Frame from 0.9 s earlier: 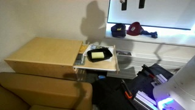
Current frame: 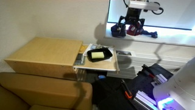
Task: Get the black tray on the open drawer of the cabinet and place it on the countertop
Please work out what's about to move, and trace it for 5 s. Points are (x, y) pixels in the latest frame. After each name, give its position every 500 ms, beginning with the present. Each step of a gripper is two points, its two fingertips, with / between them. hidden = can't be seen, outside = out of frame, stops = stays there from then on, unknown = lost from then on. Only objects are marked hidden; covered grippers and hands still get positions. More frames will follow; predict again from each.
black tray: (100, 55) (100, 55) (100, 55) (100, 55) (100, 55) (100, 55) (100, 55) (100, 55) (99, 56) (96, 55) (84, 42)
yellow sponge: (98, 55) (98, 55) (98, 55) (98, 55) (98, 55) (98, 55) (98, 55) (98, 55) (97, 57) (95, 56) (83, 43)
gripper: (134, 35)/(121, 33) (132, 38)/(119, 36) (118, 47)/(107, 44) (113, 55)/(103, 52) (114, 55)/(104, 51) (114, 58)/(106, 53) (112, 60)/(105, 54) (113, 62)/(105, 57) (111, 61)/(107, 59) (108, 56)/(108, 55) (100, 39)/(100, 39)

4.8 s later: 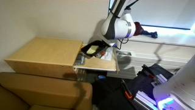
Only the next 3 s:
black tray: (94, 48) (70, 33) (69, 33) (68, 49) (64, 51) (60, 49) (65, 50)
yellow sponge: (93, 50) (70, 34) (68, 35) (68, 51) (64, 52) (59, 50) (63, 51)
gripper: (105, 47)/(104, 47) (87, 30)/(86, 29) (84, 31)/(84, 30) (85, 49)/(84, 48) (72, 49)/(72, 49) (74, 49)/(73, 48) (77, 52)/(76, 50)

